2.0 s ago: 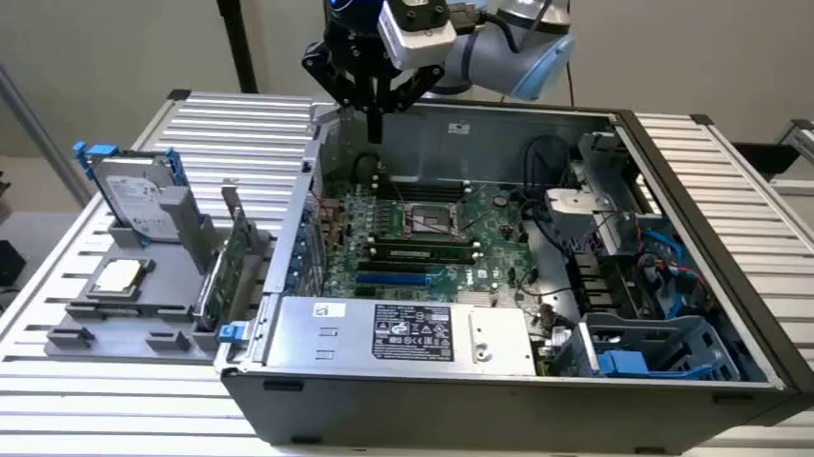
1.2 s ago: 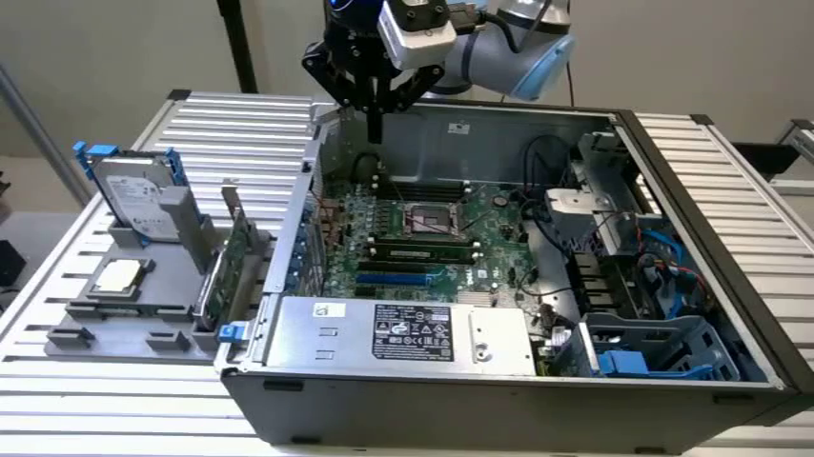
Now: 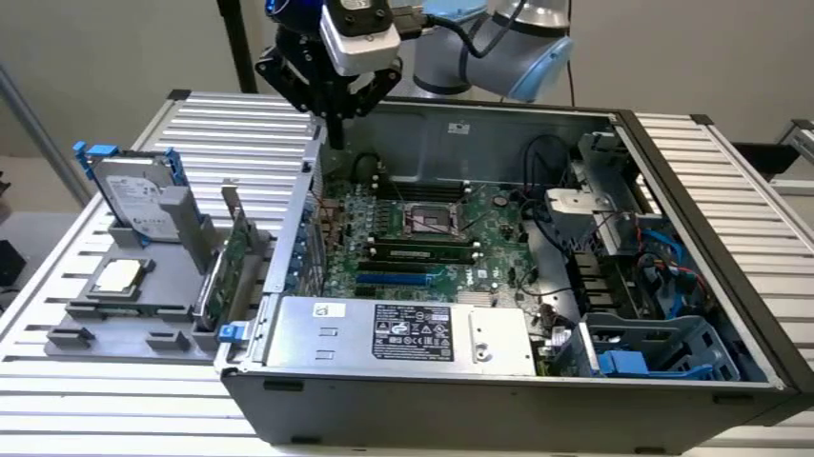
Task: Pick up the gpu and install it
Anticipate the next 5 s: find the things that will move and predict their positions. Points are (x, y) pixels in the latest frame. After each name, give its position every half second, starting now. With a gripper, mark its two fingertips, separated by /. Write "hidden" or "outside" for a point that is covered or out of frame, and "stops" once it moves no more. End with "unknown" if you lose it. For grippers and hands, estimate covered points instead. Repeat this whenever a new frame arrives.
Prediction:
gripper: (338, 144)/(338, 144) (315, 147)/(315, 147) (291, 150)/(291, 150) (267, 152)/(267, 152) (244, 156)/(244, 156) (222, 160)/(222, 160) (202, 165)/(202, 165) (191, 168)/(191, 168) stops

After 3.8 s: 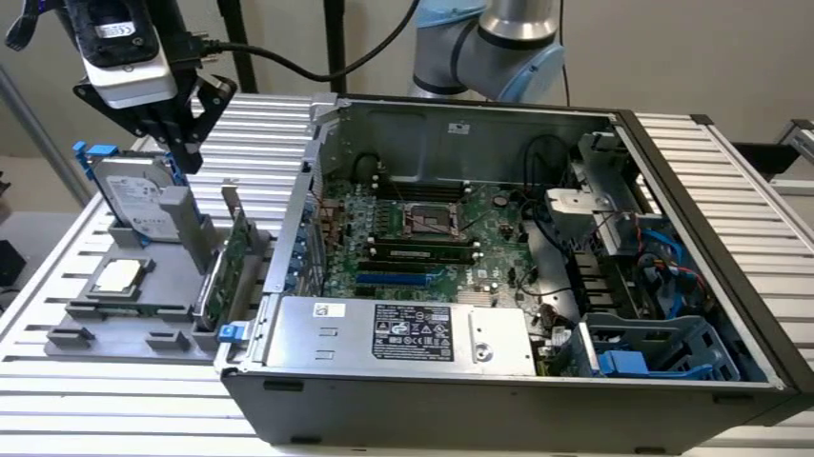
gripper: (191, 168)/(191, 168) (191, 168)/(191, 168) (191, 168)/(191, 168) (231, 161)/(142, 155) (231, 162)/(142, 156) (230, 169)/(143, 163) (230, 176)/(144, 171) (230, 184)/(145, 179) (230, 194)/(146, 189) (230, 206)/(146, 201) (230, 217)/(146, 213)

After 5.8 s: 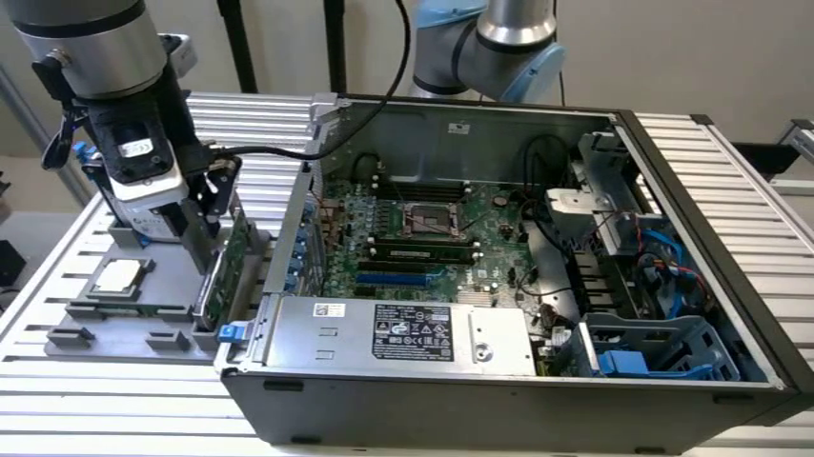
gripper: (233, 227)/(152, 223) (235, 233)/(155, 229) (238, 239)/(158, 235) (240, 244)/(162, 240) (243, 249)/(167, 244) (246, 253)/(171, 248) (249, 255)/(174, 251) (251, 259)/(178, 255) stops

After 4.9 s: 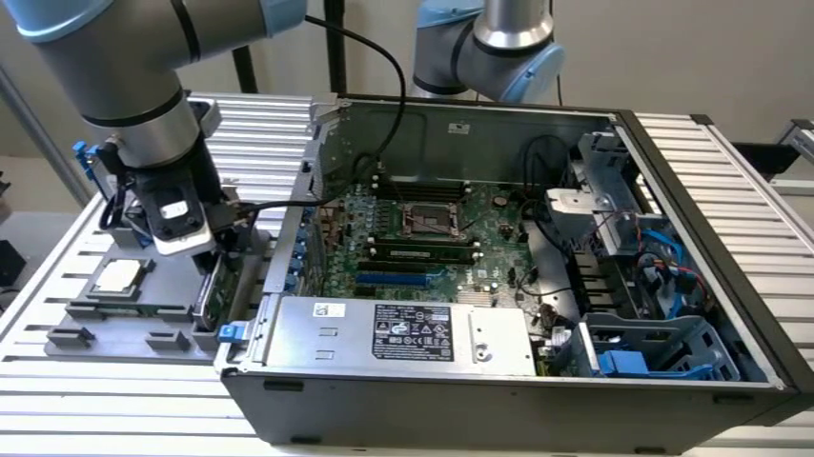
gripper: (251, 262)/(180, 257) (252, 263)/(181, 257) (252, 263)/(181, 258) (220, 267)/(220, 267) (220, 267)/(220, 267) (220, 267)/(220, 267) (219, 266)/(219, 266) (218, 266)/(218, 266) (218, 266)/(218, 266) (216, 264)/(216, 264) (212, 253)/(212, 253)

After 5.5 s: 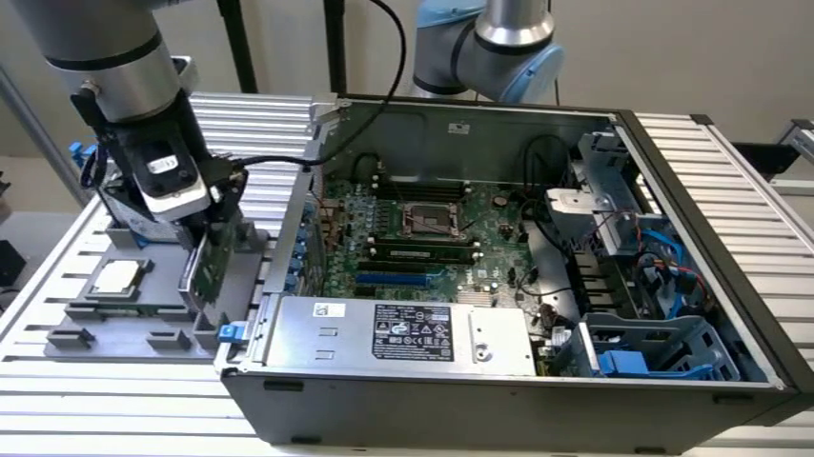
green graphics card: (210, 251) (205, 241) (201, 231) (202, 218) (205, 205) (210, 192) (223, 178) (237, 164) (257, 159) (281, 160) (308, 166)
gripper: (206, 240)/(206, 240) (200, 227)/(200, 227) (197, 214)/(197, 214) (198, 200)/(198, 200) (202, 185)/(202, 185) (209, 167)/(209, 167) (218, 149)/(218, 149) (237, 130)/(237, 130) (261, 129)/(261, 129) (287, 130)/(287, 130) (316, 137)/(316, 137)

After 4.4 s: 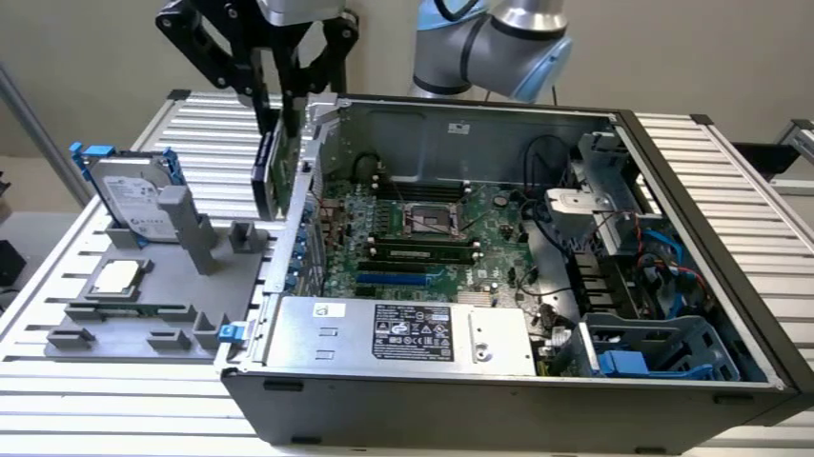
green graphics card: (276, 159) (302, 165) (330, 171) (359, 176) (386, 178) (413, 180) (431, 182) (433, 185) stops
gripper: (282, 130)/(282, 130) (310, 136)/(310, 136) (337, 143)/(337, 143) (364, 150)/(364, 150) (390, 155)/(390, 155) (415, 159)/(415, 159) (432, 162)/(432, 162) stops

